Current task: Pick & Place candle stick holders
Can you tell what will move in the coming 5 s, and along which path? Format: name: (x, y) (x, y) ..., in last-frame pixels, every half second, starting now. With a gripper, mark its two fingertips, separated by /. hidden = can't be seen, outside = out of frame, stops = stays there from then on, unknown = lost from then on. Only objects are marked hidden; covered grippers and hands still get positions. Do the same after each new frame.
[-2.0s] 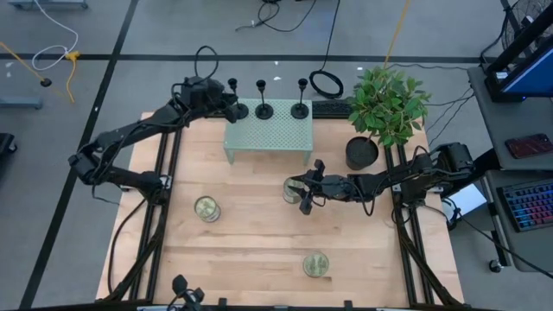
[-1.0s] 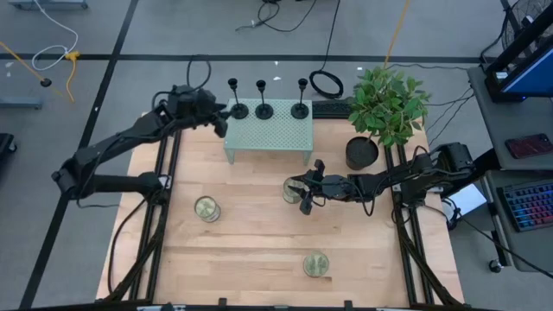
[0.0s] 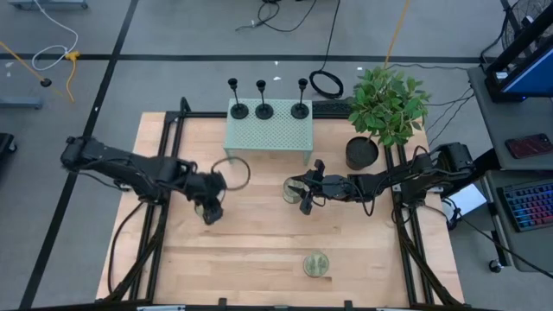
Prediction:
glass jar candle with green lid: (207, 209) hidden hidden hidden (230, 192) (234, 165) (238, 138) (238, 134) (240, 131) stops
robot's left gripper: (220, 203)/(223, 211) (209, 209)/(210, 218) (205, 209)/(206, 216) (212, 214)/(212, 214) (231, 198)/(231, 198) (235, 149)/(235, 149) (237, 141)/(237, 141) (237, 138)/(237, 138) (236, 134)/(236, 134) (237, 133)/(237, 134) (242, 131)/(243, 133)

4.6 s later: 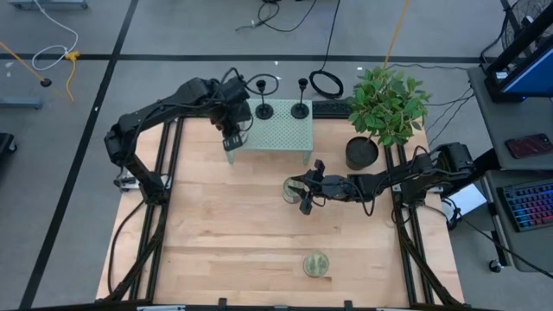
robot's left gripper: (238, 132)/(238, 133) (243, 131)/(243, 134) (243, 130)/(243, 132) (231, 139)/(231, 140) (237, 187)/(237, 187) (240, 202)/(240, 202) (240, 197)/(240, 201) stops
robot's right gripper: (288, 186)/(291, 179) (289, 186)/(291, 179) (291, 188)/(294, 181) (291, 188)/(293, 180) (291, 188)/(294, 181) (287, 186)/(289, 178) (283, 208)/(283, 194) (291, 204)/(293, 192) (288, 198)/(291, 187) (291, 204)/(292, 196) (301, 199)/(302, 195)

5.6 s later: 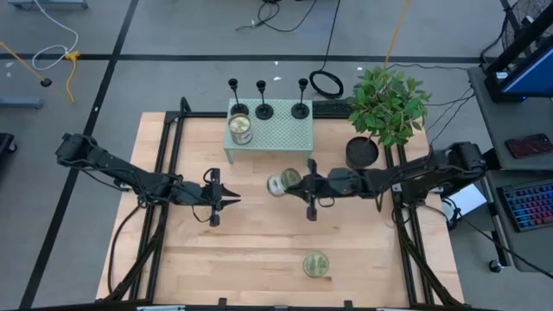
glass jar candle with green lid: (284, 182) (271, 155) (272, 135) (274, 131) stops
robot's right gripper: (285, 190)/(285, 189) (264, 156)/(264, 156) (266, 138)/(266, 138) (268, 133)/(268, 131) (265, 134)/(267, 128) (280, 141)/(283, 133) (286, 142)/(291, 135) (281, 140)/(284, 133) (286, 147)/(289, 139) (303, 233)/(302, 225) (315, 283)/(312, 274)

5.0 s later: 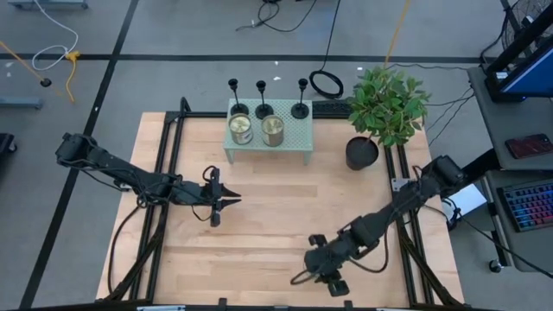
glass jar candle with green lid: hidden (316, 264) (316, 264) (318, 255) (289, 210) (288, 175) (296, 145) (300, 134) stops
robot's right gripper: (315, 283)/(312, 274) (317, 282)/(314, 273) (322, 279)/(319, 270) (320, 271)/(319, 269) (287, 230)/(287, 230) (274, 169)/(274, 169) (290, 144)/(290, 144) (293, 135)/(293, 135) (296, 134)/(296, 134) (293, 136)/(294, 134) (288, 132)/(291, 126)

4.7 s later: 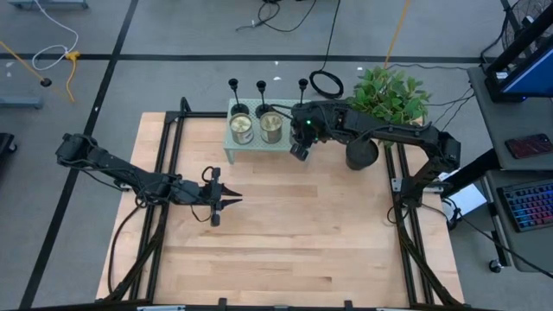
robot's left gripper: (242, 196)/(242, 200) (242, 196)/(242, 200) (242, 196)/(242, 200) (242, 196)/(242, 200) (242, 196)/(242, 200) (237, 189)/(237, 193) (216, 174)/(216, 174) (215, 179)/(215, 179) (219, 183)/(219, 183) (220, 187)/(219, 188) (220, 186)/(220, 189)
robot's right gripper: (293, 136)/(295, 132) (286, 131)/(289, 124) (293, 154)/(296, 147) (303, 151)/(307, 145) (301, 149)/(305, 144) (305, 168)/(307, 162) (331, 180)/(331, 180) (345, 182)/(345, 182) (354, 178)/(354, 178) (354, 182)/(354, 182) (348, 187)/(348, 187)

